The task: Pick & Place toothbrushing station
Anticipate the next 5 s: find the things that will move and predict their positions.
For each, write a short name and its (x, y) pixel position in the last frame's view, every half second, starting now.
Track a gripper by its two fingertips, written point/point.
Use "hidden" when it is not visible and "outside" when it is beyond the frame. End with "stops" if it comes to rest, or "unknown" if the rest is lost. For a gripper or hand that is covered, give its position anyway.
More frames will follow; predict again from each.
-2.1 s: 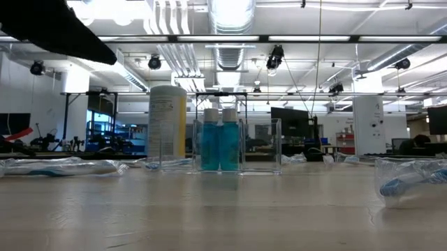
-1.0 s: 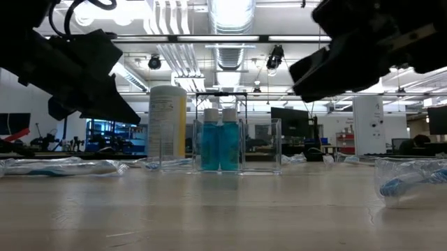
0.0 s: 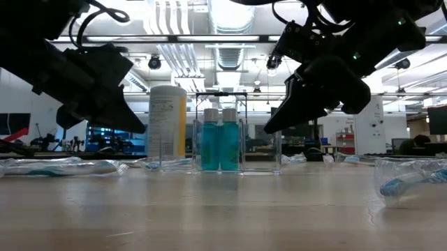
wrapped purple toothbrush: (130, 163) (130, 163) (130, 163) (130, 163) (128, 163) (126, 163) (130, 152) (157, 98) (185, 44) (227, 18) (247, 11)
robot's left gripper: (143, 129)/(143, 129) (145, 129)/(145, 129) (143, 121)/(143, 121) (110, 125)/(110, 126) (118, 143)/(113, 148) (117, 163)/(113, 168) (120, 164)/(119, 165) (146, 106)/(146, 106) (176, 36)/(176, 36) (227, 8)/(227, 8) outside
robot's right gripper: (265, 132)/(265, 132) (269, 138)/(269, 138) (280, 127)/(280, 127) (313, 87)/(313, 87) (333, 87)/(333, 87) (334, 91)/(334, 91) (334, 91)/(334, 91) (331, 84)/(331, 84) (327, 13)/(326, 15) outside outside

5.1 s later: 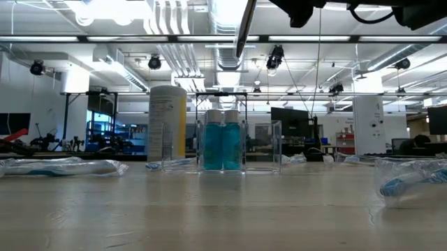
wrapped purple toothbrush: (249, 10) (258, 16) (267, 22) (267, 43) (259, 74) (253, 97) (249, 109) (245, 116) (243, 114) stops
robot's left gripper: outside outside outside outside outside outside (139, 21)/(139, 20) (140, 44)/(141, 43) (174, 97)/(174, 97) (187, 129)/(188, 129) (193, 157)/(197, 158)
robot's right gripper: outside outside outside (258, 45)/(258, 45) (256, 64)/(256, 65) (242, 98)/(243, 99) (241, 103)/(244, 104) (240, 83)/(244, 88) (272, 28)/(270, 36) (308, 41)/(305, 48) (309, 38)/(306, 46)

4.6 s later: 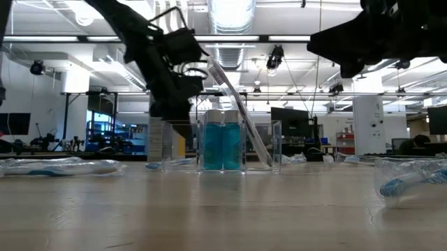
wrapped blue toothbrush: (64, 168) (64, 168) (64, 168) (64, 168) (64, 168) (64, 168) (64, 168) (64, 168) (65, 168) (80, 150) (145, 73)
robot's left gripper: (189, 136)/(190, 136) (194, 160)/(199, 160) (193, 162)/(194, 162) (195, 145)/(195, 145) (166, 129)/(167, 129) (103, 117)/(105, 116) (70, 130)/(63, 130) (58, 166)/(43, 173) (53, 183)/(42, 190) (80, 154)/(80, 155) (162, 44)/(162, 44)
robot's right gripper: (310, 40)/(307, 47) (310, 38)/(306, 46) (310, 36)/(306, 43) (310, 37)/(306, 43) (309, 37)/(306, 43) (312, 33)/(308, 40) (309, 27)/(305, 35) stops

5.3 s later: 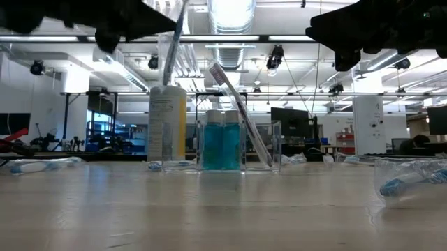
wrapped blue toothbrush: (175, 33) (184, 64) (193, 94) (198, 117) (198, 125) stops
wrapped blue and white toothbrush: hidden hidden hidden hidden hidden hidden hidden hidden hidden (12, 173) (28, 175)
robot's left gripper: (174, 26)/(174, 26) (204, 68)/(204, 68) (197, 84)/(197, 84) (192, 106)/(194, 106) (185, 70)/(191, 68) (124, 28)/(122, 22) (28, 41)/(27, 40) outside outside (47, 171)/(47, 171) (78, 168)/(78, 168)
robot's right gripper: (310, 24)/(305, 32) (309, 23)/(305, 31) (310, 24)/(305, 33) (310, 24)/(306, 32) (313, 20)/(307, 30) (313, 19)/(307, 28) (313, 18)/(307, 27) (312, 11)/(307, 19) stops

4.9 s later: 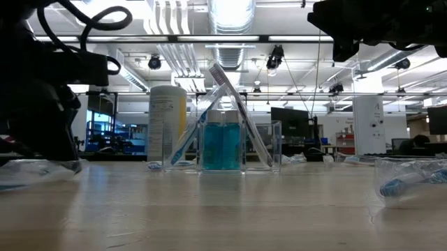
wrapped blue and white toothbrush: (28, 175) (28, 175) (28, 176) (27, 176) (27, 175) (29, 175) (31, 174) (34, 173) (72, 133) (125, 86) (172, 50)
robot's left gripper: (76, 170)/(76, 170) (82, 129)/(82, 128) (79, 90)/(79, 90) (58, 153)/(61, 151) (56, 167)/(66, 163) (53, 145)/(63, 143) (10, 166)/(15, 173) (19, 202)/(15, 216) (92, 152)/(92, 153) (148, 3)/(148, 3) (180, 9)/(180, 9)
robot's right gripper: (312, 9)/(308, 17) (312, 8)/(307, 15) outside/(285, 1) outside outside (287, 6)/(284, 8) (287, 7)/(284, 9) (294, 9)/(291, 12) outside outside outside

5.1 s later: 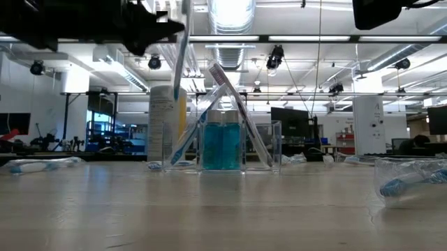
wrapped blue and white toothbrush: (182, 43) (193, 105) (193, 125) (198, 119) stops
robot's left gripper: (182, 24)/(182, 24) (198, 76)/(198, 76) (197, 106)/(197, 106) (190, 90)/(191, 87) (132, 1)/outside (120, 37)/(119, 37) (134, 83)/(134, 83) (134, 85)/(133, 85) stops
robot's right gripper: outside outside outside outside outside (303, 18)/(302, 19) (303, 68)/(303, 68) (302, 119)/(295, 116) (300, 148)/(291, 145) (300, 148)/(291, 146) (295, 156)/(287, 152)

